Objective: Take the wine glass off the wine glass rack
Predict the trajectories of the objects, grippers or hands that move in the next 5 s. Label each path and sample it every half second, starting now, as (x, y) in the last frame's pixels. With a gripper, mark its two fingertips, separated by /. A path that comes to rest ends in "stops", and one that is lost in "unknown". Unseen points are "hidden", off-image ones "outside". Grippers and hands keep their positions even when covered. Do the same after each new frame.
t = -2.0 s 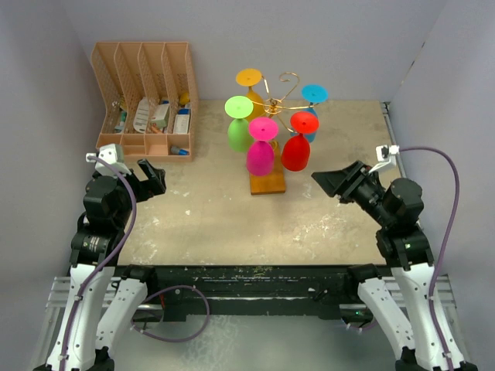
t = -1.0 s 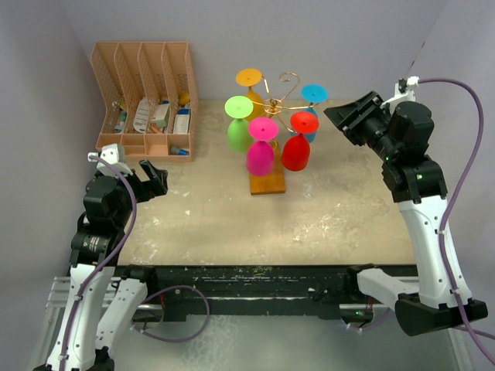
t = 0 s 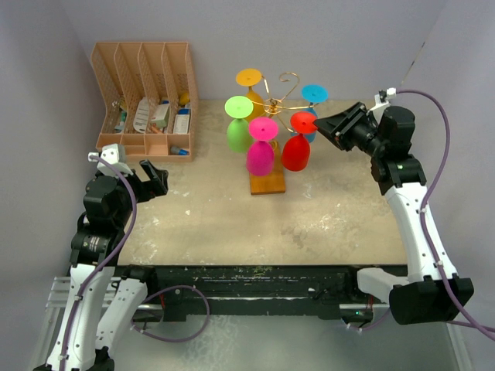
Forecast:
red wine glass: (299, 143) (301, 139) (303, 135) (302, 135) (303, 135) (299, 137) (291, 138) (295, 125) (308, 123) (322, 130) (282, 130)
robot's right gripper: (316, 122)/(319, 127) (313, 122)/(316, 127) (312, 121)/(312, 121) (311, 122)/(311, 122) (313, 122)/(313, 122) (309, 124)/(309, 124) (301, 124)/(301, 124) (303, 112)/(303, 112) (309, 109)/(309, 109) (328, 117)/(328, 117) (307, 120)/(307, 120)

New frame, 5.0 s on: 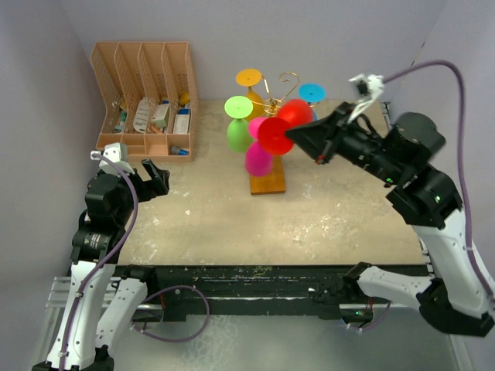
red wine glass: (285, 128) (226, 166) (257, 172) (238, 192) (216, 205) (206, 210) (200, 206) (182, 180) (176, 167) (174, 162) (169, 161)
robot's left gripper: (139, 176)/(167, 171) (128, 184)/(156, 174) (139, 175)/(165, 168) (159, 165)/(182, 166) (172, 175)/(191, 177) (180, 184)/(195, 187) (189, 191)/(189, 191) (167, 171)/(167, 171) (161, 161)/(161, 161) (157, 155)/(157, 155) (153, 155)/(153, 155)
robot's right gripper: (284, 129)/(284, 129) (185, 204)/(185, 204) (230, 206)/(230, 206) (231, 224)/(231, 224) (221, 234)/(221, 234) (211, 239)/(211, 239) (211, 237)/(208, 235) (230, 227)/(229, 218) (233, 146)/(252, 131) (312, 53)/(314, 53) (339, 83)/(339, 83)

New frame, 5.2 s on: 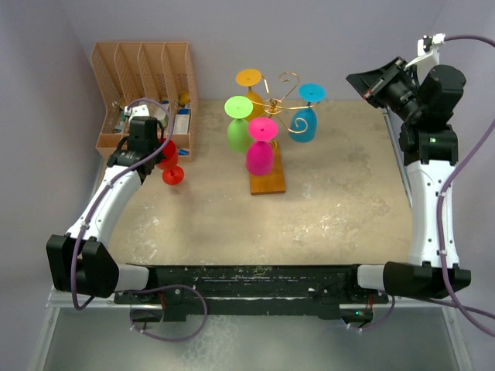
robot's left gripper: (152, 154)/(152, 154) (152, 154)/(152, 154) (152, 157)/(160, 154) (140, 151)/(156, 146) (126, 147)/(143, 139) (130, 148)/(148, 140) stops
robot's right gripper: (349, 76)/(349, 76) (352, 79)/(352, 79) (353, 81)/(353, 81) (349, 81)/(354, 85) (331, 92)/(334, 98) (330, 84)/(333, 89) (327, 88)/(330, 93) (321, 86)/(324, 90) (318, 88)/(320, 91) (318, 90)/(318, 90) (328, 91)/(328, 91)

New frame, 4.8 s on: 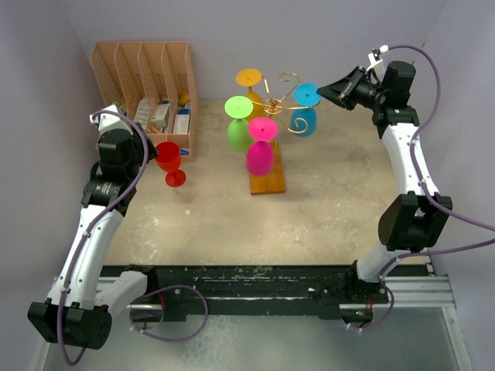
blue wine glass: (306, 110) (313, 113) (312, 112) (304, 108) (302, 101) (319, 93) (336, 80) (322, 101) (296, 128) (273, 155) (263, 171)
robot's left gripper: (131, 148)/(149, 140) (132, 148)/(150, 140) (132, 148)/(150, 140) (132, 148)/(150, 141) (133, 148)/(153, 140) (135, 147)/(156, 139) (136, 147)/(157, 139) (137, 147)/(158, 139) (135, 147)/(156, 141) (147, 164)/(169, 160) (154, 170)/(175, 169)
robot's right gripper: (318, 91)/(318, 91) (328, 95)/(328, 95) (326, 94)/(326, 94) (314, 90)/(314, 90) (312, 87)/(312, 87) (322, 75)/(322, 75) (343, 67)/(343, 67) (319, 99)/(319, 99) (298, 140)/(298, 140) (247, 181)/(247, 181) (241, 211)/(241, 211)

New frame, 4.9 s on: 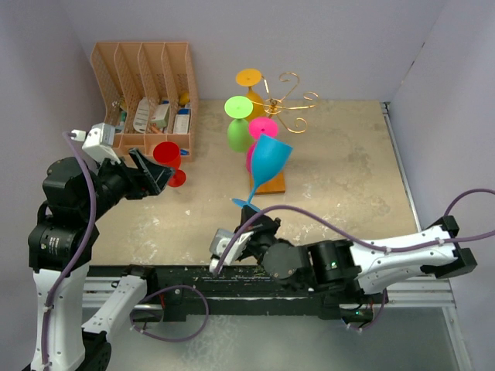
blue wine glass: (266, 168) (241, 197) (228, 213) (217, 223) (212, 225) (210, 222) (185, 198) (156, 174) (141, 172) (132, 173) (131, 169)
robot's left gripper: (152, 170)/(174, 168) (170, 177)/(188, 177) (183, 184)/(197, 186) (189, 196)/(202, 197) (195, 207)/(204, 208) (201, 208)/(202, 208) (188, 195)/(188, 195) (138, 168)/(138, 168) (119, 162)/(119, 162) (112, 173)/(112, 173) (111, 168)/(111, 168)
robot's right gripper: (242, 207)/(242, 207) (236, 237)/(236, 237) (231, 250)/(231, 250) (226, 256)/(226, 256) (219, 259)/(219, 259) (218, 256)/(218, 256) (227, 255)/(217, 246) (231, 256)/(222, 243) (232, 253)/(226, 240) (233, 252)/(227, 238) (234, 249)/(229, 234)

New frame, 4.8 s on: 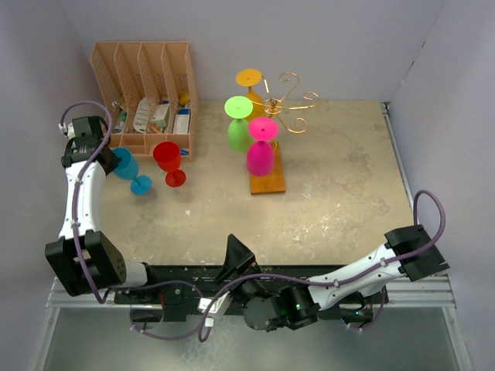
robot's left gripper: (110, 168)/(110, 168) (118, 162)/(118, 162) (114, 165)/(123, 160) (100, 157)/(114, 146) (144, 138)/(157, 134) (152, 137)/(165, 134) (154, 137)/(167, 135) stops
robot's right gripper: (233, 251)/(228, 236) (234, 248)/(230, 232) (234, 248)/(231, 231) (232, 246)/(231, 228) (212, 158)/(212, 158) (289, 70)/(291, 70) (280, 117)/(293, 122) (283, 122)/(287, 130) (278, 119)/(281, 125) (274, 126)/(278, 132) (271, 130)/(276, 136)

